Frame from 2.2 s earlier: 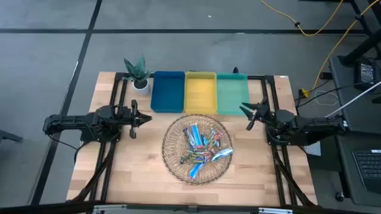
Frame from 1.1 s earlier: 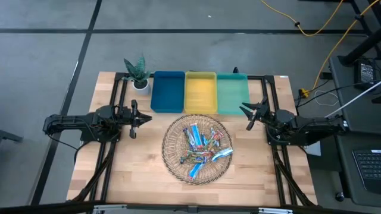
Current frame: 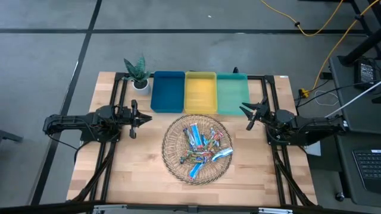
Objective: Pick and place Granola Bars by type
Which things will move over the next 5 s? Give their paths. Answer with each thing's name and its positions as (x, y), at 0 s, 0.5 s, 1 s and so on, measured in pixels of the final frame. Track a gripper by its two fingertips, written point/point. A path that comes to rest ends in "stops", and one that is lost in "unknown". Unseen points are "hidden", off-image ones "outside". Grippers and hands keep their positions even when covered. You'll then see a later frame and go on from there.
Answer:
robot's left gripper: (152, 118)/(152, 119) (152, 118)/(152, 119) (152, 118)/(152, 119) (152, 118)/(152, 119) (152, 117)/(152, 118) (152, 113)/(152, 114) (152, 111)/(152, 112) (149, 108)/(148, 108) (149, 110)/(149, 111) (151, 116)/(151, 116) (151, 120)/(150, 121)
robot's right gripper: (240, 107)/(242, 103) (240, 107)/(242, 103) (240, 107)/(242, 103) (240, 107)/(242, 103) (240, 107)/(242, 103) (239, 110)/(240, 107) (243, 111)/(243, 107) (239, 117)/(239, 112) (231, 122)/(230, 118) (224, 137)/(219, 124) (217, 147)/(212, 133)

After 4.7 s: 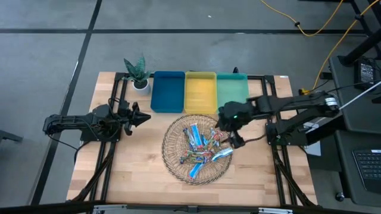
red and green granola bar: (213, 141) hidden hidden hidden hidden (200, 129) (211, 106) (242, 69) (243, 65) (236, 73) (234, 87)
robot's right gripper: (221, 143)/(216, 129) (216, 148)/(211, 135) (215, 148)/(212, 135) (214, 144)/(212, 136) (210, 140)/(209, 137) (202, 130)/(201, 127) (215, 107)/(215, 103) (247, 69)/(249, 66) (243, 67)/(245, 65) (236, 77)/(238, 76) (234, 92)/(236, 90)

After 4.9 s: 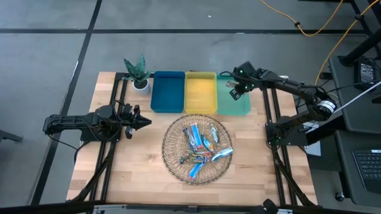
red and green granola bar: (235, 86) (232, 91) (229, 96) (228, 96) (228, 97) hidden (228, 97) stops
robot's right gripper: (236, 90)/(237, 88) (232, 96)/(234, 94) (230, 97)/(232, 95) (226, 97)/(231, 93) (226, 95)/(230, 90) (221, 108)/(226, 102) (218, 126)/(224, 121) (206, 150)/(207, 142) (206, 161)/(205, 152) (208, 160)/(208, 151) (207, 157)/(207, 150)

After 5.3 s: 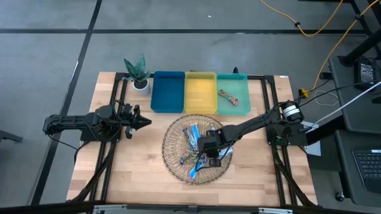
red and green granola bar: (198, 153) (197, 153) (196, 146) (202, 132) (208, 117) (216, 122) (220, 129) stops
robot's right gripper: (208, 156)/(207, 153) (208, 155)/(208, 155) (204, 146)/(204, 146) (203, 134)/(203, 134) (214, 119)/(214, 119) (223, 98)/(223, 98) (231, 91)/(231, 90) (227, 117)/(233, 110) (223, 132)/(230, 123) (223, 135)/(229, 126) (223, 132)/(228, 123)

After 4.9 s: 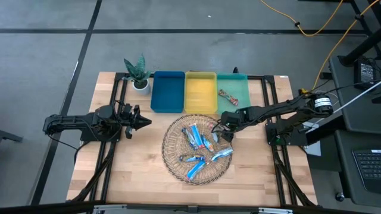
red and green granola bar: (220, 130) (219, 130) (219, 128) (220, 123) (220, 114) (220, 105) (226, 91) (233, 77) (238, 68) (234, 77) (232, 84)
robot's right gripper: (223, 133)/(229, 124) (221, 130)/(224, 126) (222, 128)/(222, 128) (217, 126)/(217, 126) (216, 118)/(216, 118) (223, 107)/(223, 106) (235, 96)/(236, 96) (242, 78)/(242, 78) (241, 68)/(242, 68) (236, 78)/(236, 78) (234, 87)/(235, 87)

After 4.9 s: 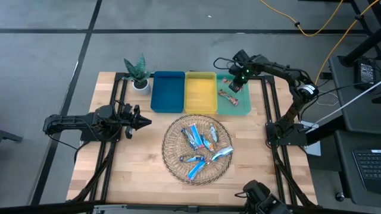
robot's right gripper: (234, 86)/(235, 85) (232, 89)/(233, 88) (232, 90)/(234, 88) (231, 84)/(234, 81) (224, 96)/(227, 92) (220, 113)/(223, 110) (215, 131)/(219, 128) (211, 138)/(216, 133) (212, 139)/(222, 132) (212, 142)/(219, 137) (214, 140)/(215, 139)

